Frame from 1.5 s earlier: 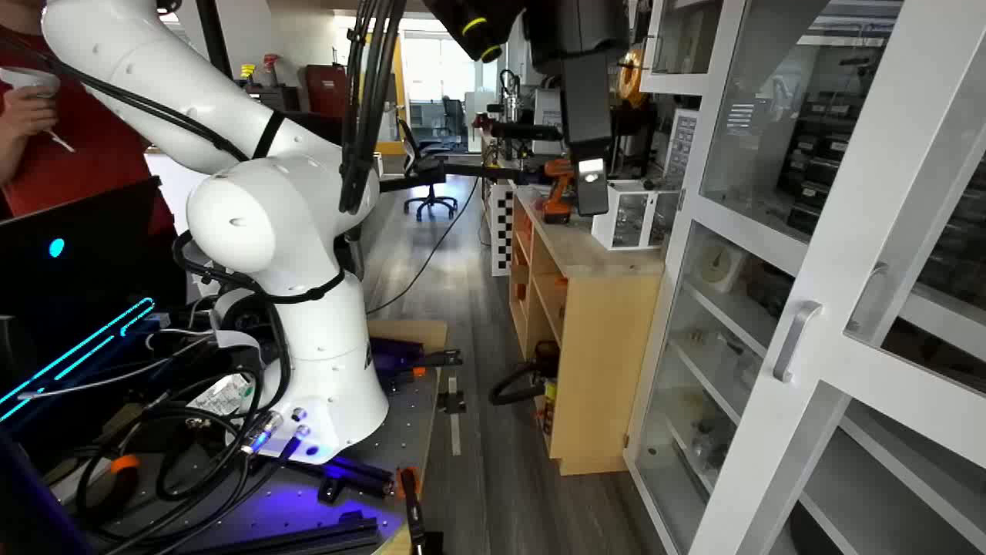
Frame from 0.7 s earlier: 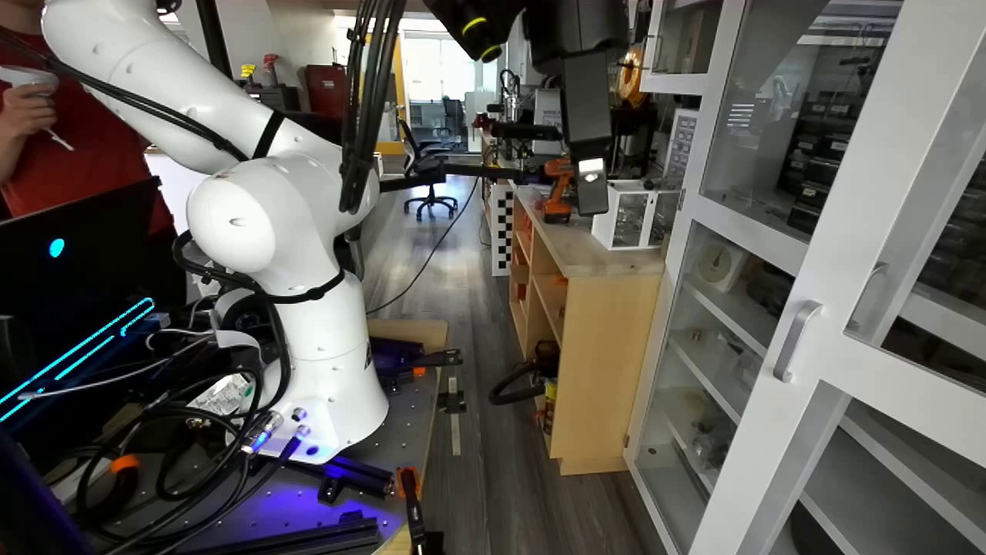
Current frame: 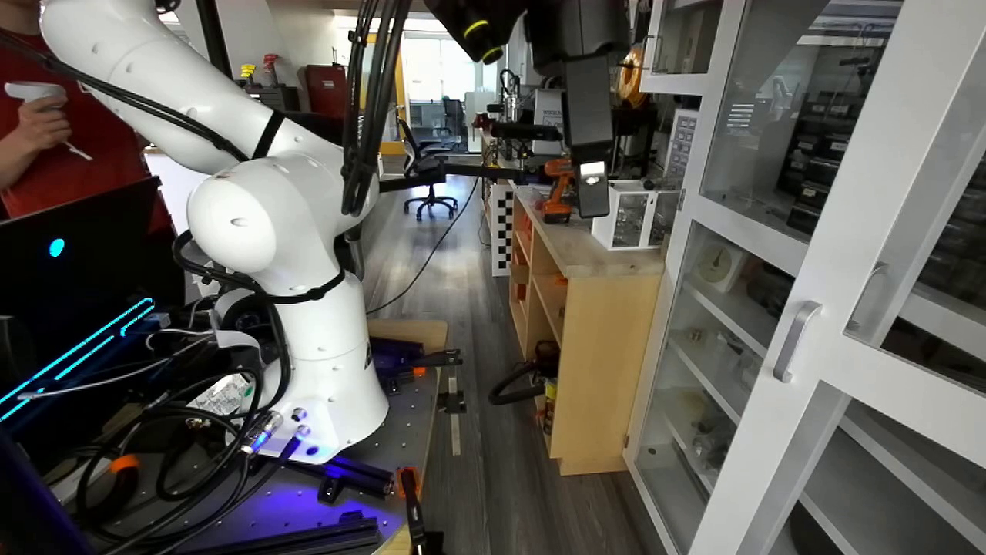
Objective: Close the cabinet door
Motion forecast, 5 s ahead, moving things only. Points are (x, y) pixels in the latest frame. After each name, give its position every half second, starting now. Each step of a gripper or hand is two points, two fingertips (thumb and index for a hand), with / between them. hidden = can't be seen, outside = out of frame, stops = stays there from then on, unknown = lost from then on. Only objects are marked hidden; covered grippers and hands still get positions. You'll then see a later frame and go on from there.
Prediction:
human hand holding a white controller: (34, 91)/(66, 99) (56, 106)/(86, 110) (77, 121)/(107, 120) (71, 110)/(101, 110) (60, 95)/(91, 97) (65, 94)/(98, 95) (88, 110)/(120, 108) (97, 122)/(128, 119) (97, 131)/(125, 128) (114, 140)/(139, 137) (121, 132)/(146, 130)
gripper: (597, 215)/(591, 206) (657, 237)/(633, 222) (709, 272)/(668, 245) (720, 291)/(673, 258) (720, 291)/(673, 259) (740, 305)/(689, 272) (777, 314)/(716, 281) (814, 332)/(740, 297) (831, 343)/(754, 305) (830, 359)/(755, 318) (834, 357)/(765, 320)

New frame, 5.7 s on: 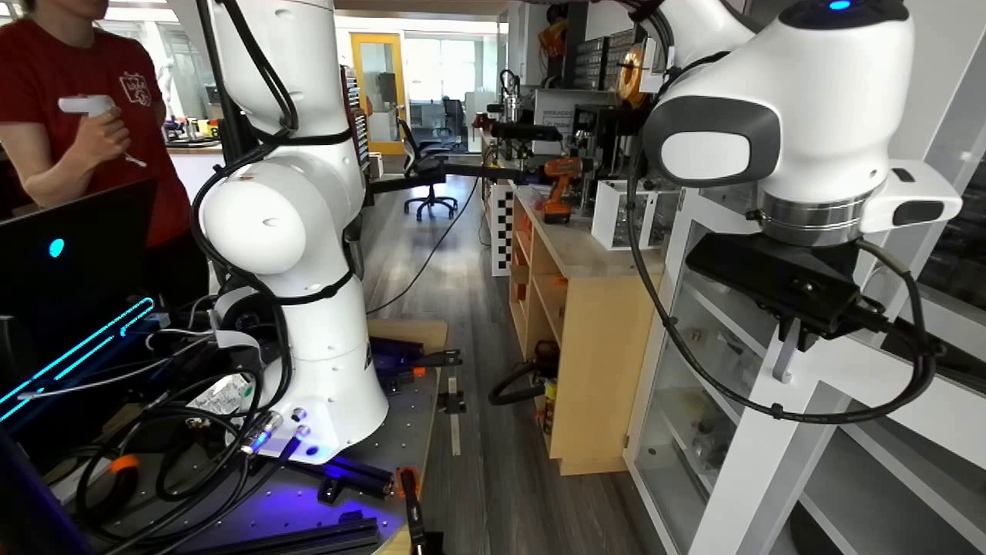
white glass-paned cabinet door: (884, 358) (883, 358) (886, 358) (897, 361) (916, 365) (936, 369) (952, 373) stops
human hand holding a white controller: (91, 108)/(120, 111) (110, 104)/(136, 105) (132, 108)/(156, 105) (154, 115)/(177, 112) (194, 122)/(217, 121) (228, 126)/(250, 126) (237, 120)/(255, 118) (239, 120)/(261, 116) (228, 117)/(254, 114) (201, 110)/(230, 113) (173, 103)/(207, 111)
gripper: (806, 348)/(789, 339) (800, 347)/(788, 340) (804, 345)/(791, 338) (813, 341)/(800, 334) (844, 329)/(832, 323) (892, 320)/(880, 314) (915, 317)/(902, 312) (917, 318)/(899, 309) (920, 318)/(873, 293) (943, 320)/(878, 289) (956, 327)/(888, 295)

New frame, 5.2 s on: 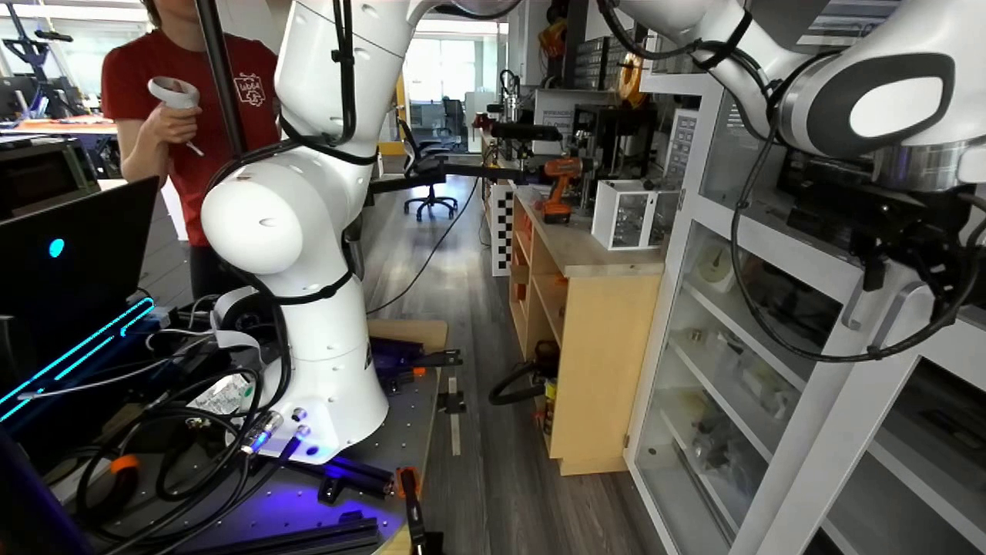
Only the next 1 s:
human hand holding a white controller: (162, 100)/(197, 111) (128, 92)/(165, 103) (96, 87)/(140, 99)
gripper: (943, 324)/(877, 291) (904, 313)/(848, 279) (862, 304)/(813, 269)

